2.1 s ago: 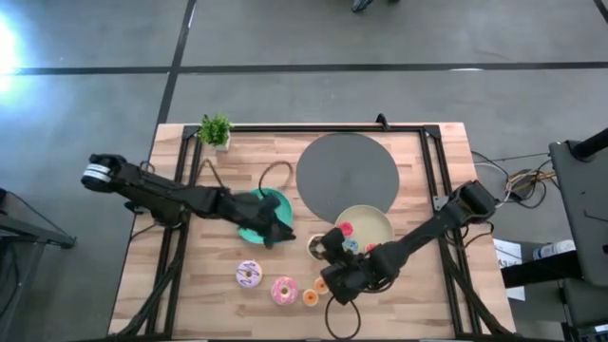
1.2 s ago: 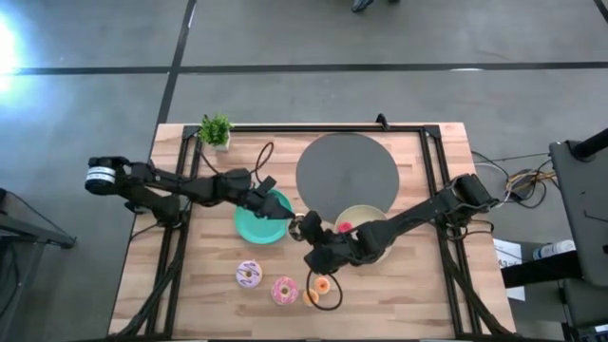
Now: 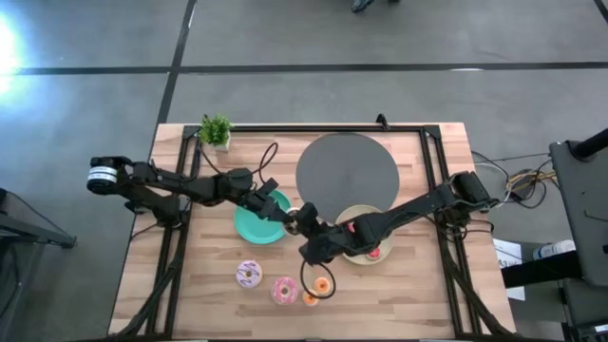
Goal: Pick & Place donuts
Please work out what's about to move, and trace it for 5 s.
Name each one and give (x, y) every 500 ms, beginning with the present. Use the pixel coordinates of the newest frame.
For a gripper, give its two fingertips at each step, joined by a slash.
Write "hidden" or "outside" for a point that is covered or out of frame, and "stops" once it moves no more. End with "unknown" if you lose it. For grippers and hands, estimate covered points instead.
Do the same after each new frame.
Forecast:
chocolate sprinkled donut: (294, 221) (287, 219) (280, 219) (273, 220) (269, 216) (269, 216) (271, 215) (277, 214) (285, 211) stops
teal plate: (263, 216) (263, 216) (263, 216) (262, 216) (262, 216) (262, 216) (264, 216) (269, 215) (274, 214) stops
robot's left gripper: (294, 221)/(295, 221) (286, 218)/(286, 218) (273, 218)/(274, 219) (270, 218)/(274, 220) (260, 199)/(266, 205) (250, 208)/(255, 214) (257, 212)/(262, 218) (265, 209)/(270, 216) (268, 211)/(272, 217) (263, 208)/(268, 215) (251, 220)/(256, 227)
robot's right gripper: (298, 228)/(297, 227) (309, 228)/(306, 218) (321, 227)/(319, 214) (321, 227)/(319, 214) (322, 227)/(320, 214) (330, 224)/(329, 211) (330, 225)/(330, 211) (332, 224)/(332, 210) stops

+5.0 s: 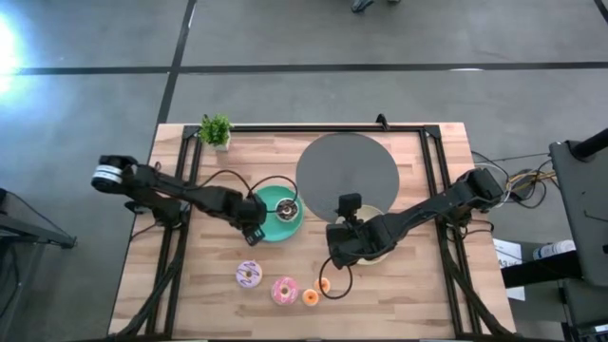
lavender striped donut: (249, 274) (249, 274) (249, 274) (250, 274) (249, 269) (247, 256) (249, 239) (254, 218) (259, 203) stops
robot's left gripper: (251, 220)/(256, 227) (268, 216)/(272, 224) (254, 253)/(257, 260) (238, 262)/(243, 269) (241, 268)/(246, 275) (244, 268)/(245, 268) (246, 209)/(246, 209) (254, 200)/(254, 200) (256, 193)/(259, 198) (253, 191)/(257, 198) (251, 181)/(257, 191)
robot's right gripper: (337, 224)/(337, 211) (340, 223)/(341, 209) (351, 243)/(352, 228) (346, 245)/(346, 231) (350, 243)/(350, 228) (351, 242)/(351, 227) (350, 238)/(351, 224) stops

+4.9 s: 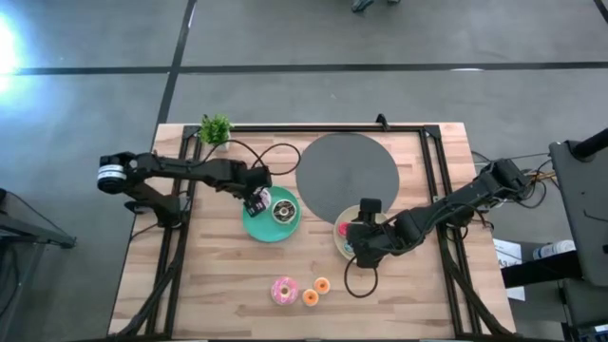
large pink sprinkled donut: (284, 291) (284, 291) (284, 291) (281, 282) (274, 260) (267, 238) (265, 223) stops
robot's left gripper: (249, 186)/(255, 196) (272, 236)/(273, 248) (282, 271)/(283, 283) (282, 276)/(285, 288) (284, 276)/(284, 278) (265, 225)/(265, 225) (262, 214)/(263, 217) (262, 208)/(268, 216) (284, 262)/(288, 271) stops
robot's right gripper: (351, 237)/(352, 222) (354, 236)/(355, 221) (357, 235)/(357, 220) (360, 233)/(359, 219) (361, 234)/(361, 219) (362, 227)/(363, 213) (365, 231)/(366, 217) (358, 246)/(357, 231) (346, 279)/(339, 265) (328, 299)/(321, 286) (327, 297)/(323, 288)

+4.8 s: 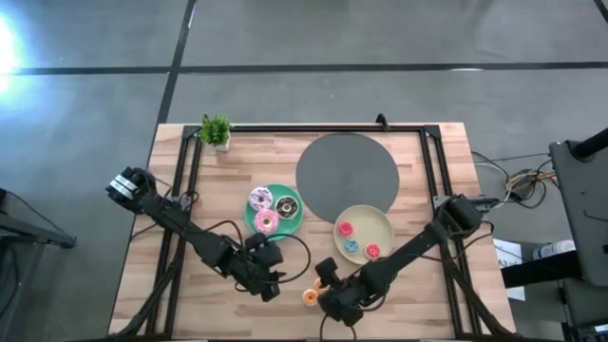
small orange donut: (322, 285) hidden hidden (332, 277) (331, 273) (327, 267) (324, 261) (322, 258) (320, 255) (324, 246) (345, 237)
robot's left gripper: (283, 264)/(286, 274) (283, 264)/(285, 274) (284, 265)/(286, 275) (314, 268)/(314, 277) (317, 254)/(317, 266) (320, 256)/(318, 269) (321, 256)/(319, 269) (324, 249)/(322, 262) (321, 257)/(320, 258) (320, 253)/(320, 253) (342, 239)/(342, 239)
robot's right gripper: (326, 299)/(321, 288) (328, 296)/(324, 287) (323, 285)/(323, 285) (328, 283)/(328, 283) (333, 274)/(333, 274) (328, 268)/(328, 268) (324, 258)/(324, 258) (323, 258)/(323, 258) (321, 255)/(321, 255) (335, 249)/(335, 245) (361, 233)/(366, 223)

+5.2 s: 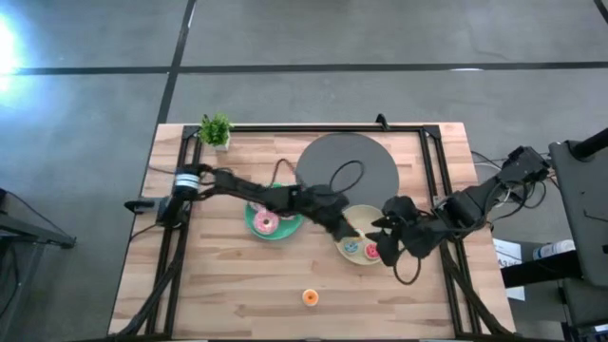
small orange donut: (358, 235) (355, 222) hidden (356, 214) stops
robot's left gripper: (359, 233)/(359, 234) (363, 220)/(363, 220) (357, 213)/(358, 214) (355, 200)/(359, 206) (337, 238)/(337, 247) (302, 269)/(301, 278) (284, 272)/(285, 282) (276, 267)/(277, 276) (270, 263)/(272, 272) stops
robot's right gripper: (366, 235)/(371, 225) (369, 239)/(374, 229) (370, 237)/(375, 227) (370, 236)/(376, 226) (374, 240)/(378, 229) (363, 276)/(365, 264) (336, 306)/(332, 293) (316, 316)/(313, 306) (316, 310)/(314, 299) (314, 304)/(312, 293) (311, 298)/(310, 291)

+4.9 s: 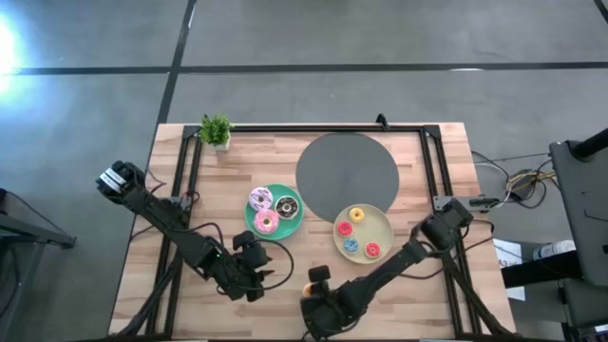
small orange donut: (311, 291) hidden (319, 268) (320, 258) (322, 234) (323, 212) (325, 194) (326, 177) (328, 169) stops
robot's left gripper: (272, 262)/(274, 271) (273, 262)/(275, 271) (290, 265)/(289, 276) (303, 247)/(300, 257) (306, 212)/(307, 224) (304, 184)/(309, 193) (317, 171)/(323, 179) (311, 161)/(318, 168) (319, 170)/(325, 179) (318, 167)/(325, 176) (319, 165)/(326, 173)
robot's right gripper: (313, 301)/(311, 293) (309, 290)/(309, 290) (316, 285)/(316, 285) (323, 268)/(323, 268) (324, 241)/(324, 241) (328, 191)/(328, 191) (330, 175)/(330, 175) (332, 170)/(332, 171) stops

